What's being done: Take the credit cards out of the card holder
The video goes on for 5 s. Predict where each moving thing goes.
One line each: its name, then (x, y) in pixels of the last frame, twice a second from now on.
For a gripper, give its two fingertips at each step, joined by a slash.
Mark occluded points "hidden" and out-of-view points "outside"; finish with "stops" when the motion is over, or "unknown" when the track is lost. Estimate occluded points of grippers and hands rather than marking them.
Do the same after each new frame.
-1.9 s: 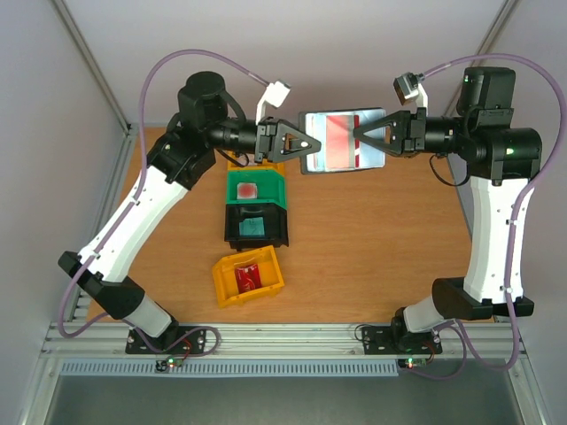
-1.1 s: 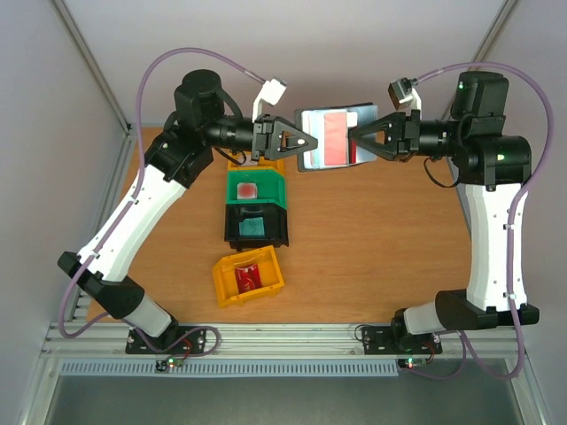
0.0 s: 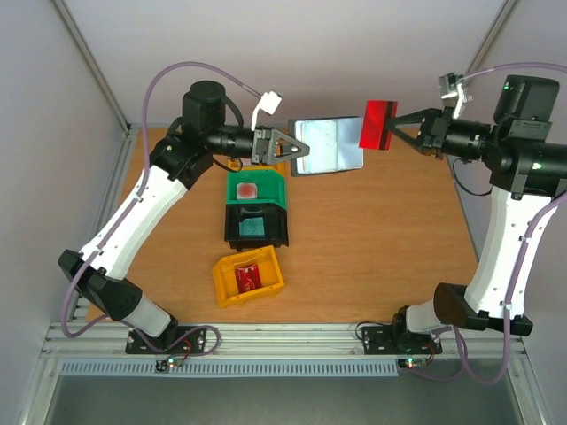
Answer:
black card holder with clear sleeves: (326, 145) (361, 232) (360, 263) (349, 263) stops
first red credit card: (378, 125) (384, 155) (389, 153) (366, 150) (317, 163) (305, 164) (306, 145) (267, 192) (255, 250) (251, 267) (248, 276)
robot's left gripper: (309, 152)/(309, 152) (351, 231)/(352, 231) (346, 245)/(367, 245) (301, 118)/(317, 164) (299, 137)/(300, 176) (302, 169)/(302, 179) (299, 149)/(299, 149) (261, 170)/(261, 170) (247, 245)/(247, 245) (245, 258)/(245, 258) (245, 269)/(245, 269)
robot's right gripper: (386, 125)/(386, 125) (391, 154)/(391, 154) (396, 154)/(396, 154) (385, 139)/(385, 139) (324, 160)/(324, 160) (313, 161)/(313, 161) (312, 152)/(319, 169) (340, 150)/(358, 165) (341, 221)/(365, 234) (337, 223)/(361, 235) (337, 227)/(360, 238)

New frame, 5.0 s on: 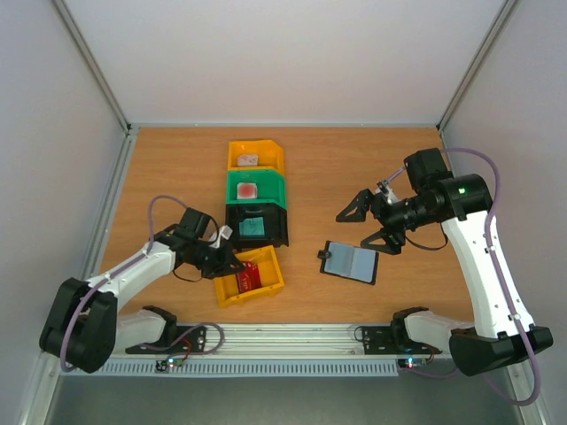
robot's left gripper: (245, 269)/(245, 269) (247, 271)/(247, 271) (242, 273)/(251, 269) (232, 255)/(255, 248) (266, 210)/(285, 212) (309, 227)/(331, 229) (307, 249)/(330, 250) (318, 263)/(335, 264) (330, 263)/(330, 263) (325, 260)/(325, 260) (325, 253)/(332, 254)
robot's right gripper: (337, 227)/(360, 238) (337, 229)/(361, 239) (337, 229)/(360, 238) (346, 222)/(376, 227) (354, 249)/(387, 251) (347, 264)/(379, 264) (344, 264)/(374, 265) (347, 261)/(373, 266) (349, 262)/(372, 266) (347, 257)/(367, 259) (352, 261)/(353, 261)

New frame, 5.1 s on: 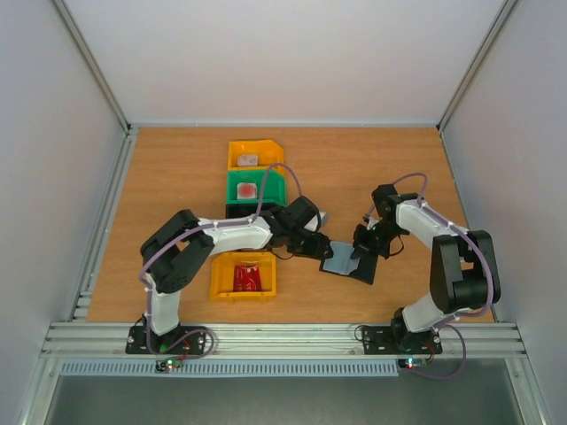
black card holder with clear sleeves: (349, 262) (347, 210) (336, 190) (320, 175) (304, 150) (300, 141) (300, 141) (303, 139) (307, 137) (311, 135) (312, 140)
robot's left gripper: (320, 252)/(333, 255) (308, 202)/(320, 210) (314, 178)/(312, 189) (306, 182)/(306, 183) (290, 140)/(292, 140) (287, 138)/(288, 139) (288, 138)/(289, 139) (294, 137)/(296, 138) (295, 138)/(299, 141) (289, 143)/(290, 143) (286, 144)/(286, 144)
robot's right gripper: (352, 258)/(352, 258) (342, 211)/(342, 211) (341, 188)/(341, 188) (341, 189)/(344, 181) (330, 161)/(346, 148) (286, 160)/(310, 142) (287, 160)/(301, 149) (305, 156)/(307, 154) (304, 150)/(304, 150) (303, 147)/(303, 147) (305, 151)/(312, 141)

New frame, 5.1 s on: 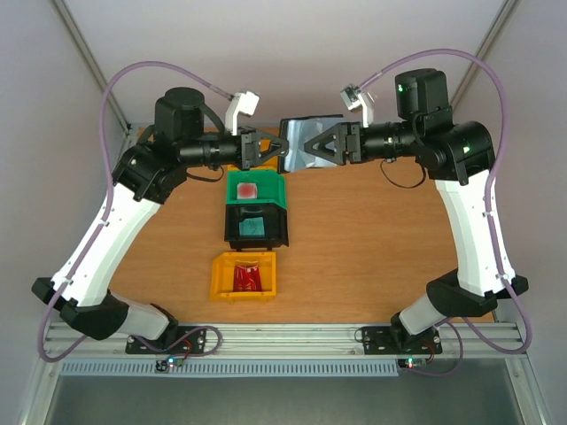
black card holder with clear sleeves: (312, 143) (304, 142) (303, 142) (302, 143) (296, 145) (292, 161) (286, 182) (287, 195) (289, 191) (305, 195) (323, 200)
robot's left gripper: (286, 144)/(286, 145) (285, 143)/(286, 144) (286, 143)/(286, 143) (277, 149)/(297, 161) (281, 162)/(294, 172) (281, 169)/(294, 179) (282, 196)/(288, 202) (288, 210)/(289, 213) (290, 206)/(290, 208) (289, 209)/(289, 212) (270, 202)/(286, 215)
robot's right gripper: (306, 155)/(316, 142) (291, 152)/(307, 139) (305, 146)/(306, 146) (296, 149)/(297, 148) (292, 147)/(293, 147) (289, 155)/(290, 155) (290, 187)/(290, 187) (292, 201)/(296, 199) (299, 214)/(305, 200) (304, 208)/(304, 208) (333, 212)/(333, 212)

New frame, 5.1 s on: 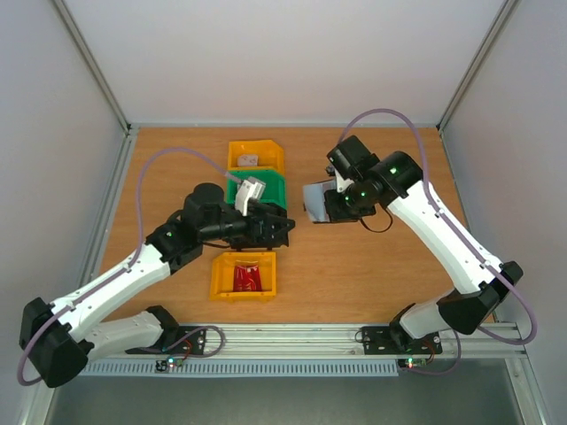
black card holder with clear sleeves: (328, 202) (307, 215) (293, 227) (289, 224) (285, 221) (283, 223) (281, 225) (286, 225) (288, 228) (295, 233) (296, 236)
second red credit card: hidden (313, 218) (303, 230) (300, 226) (298, 224) (288, 226) (269, 230) (269, 232) (273, 235) (284, 240) (284, 242)
robot's left gripper: (276, 210)/(294, 225) (277, 215)/(295, 232) (288, 232)/(288, 237) (282, 229)/(282, 229) (280, 229)/(280, 229) (280, 229)/(280, 229) (280, 230)/(280, 230) (282, 232)/(282, 232) (282, 235)/(282, 236) (278, 235)/(278, 253) (278, 235)/(274, 261)
robot's right gripper: (333, 215)/(333, 215) (321, 234)/(321, 234) (313, 247)/(313, 247) (334, 250)/(340, 225) (306, 233)/(314, 215) (288, 234)/(290, 224) (272, 247)/(274, 228) (323, 243)/(344, 205) (297, 251)/(307, 218) (310, 242)/(310, 240) (312, 244)/(313, 242)

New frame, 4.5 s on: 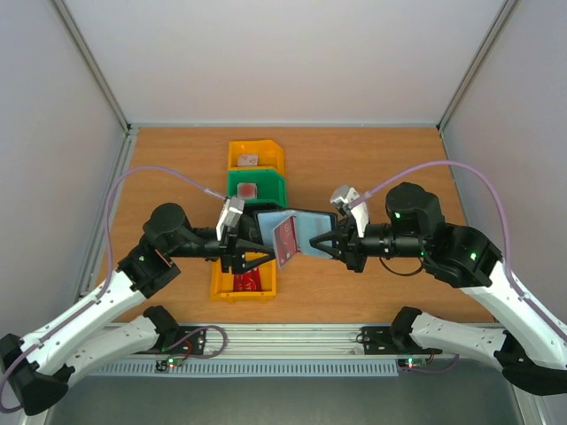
black card holder with clear sleeves: (296, 234) (296, 236) (296, 240) (293, 237) (286, 240) (286, 241) (286, 241) (287, 242) (286, 244) (284, 242) (262, 218)
second red credit card: (285, 241) (284, 242) (279, 243) (276, 243) (276, 244) (276, 247) (277, 248) (284, 249) (287, 252) (291, 251) (327, 239)
robot's left gripper: (278, 235)/(277, 255) (278, 237)/(273, 264) (275, 239)/(274, 252) (275, 239)/(275, 240) (276, 237)/(276, 238) (277, 246)/(277, 247) (277, 246)/(277, 246) (276, 247)/(275, 252) (276, 251)/(276, 251) (276, 251)/(276, 252) (273, 247)/(273, 248)
robot's right gripper: (311, 242)/(312, 240) (313, 244)/(313, 243) (313, 249)/(313, 247) (328, 242)/(337, 222) (275, 245)/(278, 231) (293, 254)/(295, 240) (283, 250)/(284, 249) (292, 250)/(292, 250) (299, 257)/(300, 249) (299, 254)/(299, 254) (331, 253)/(331, 253)

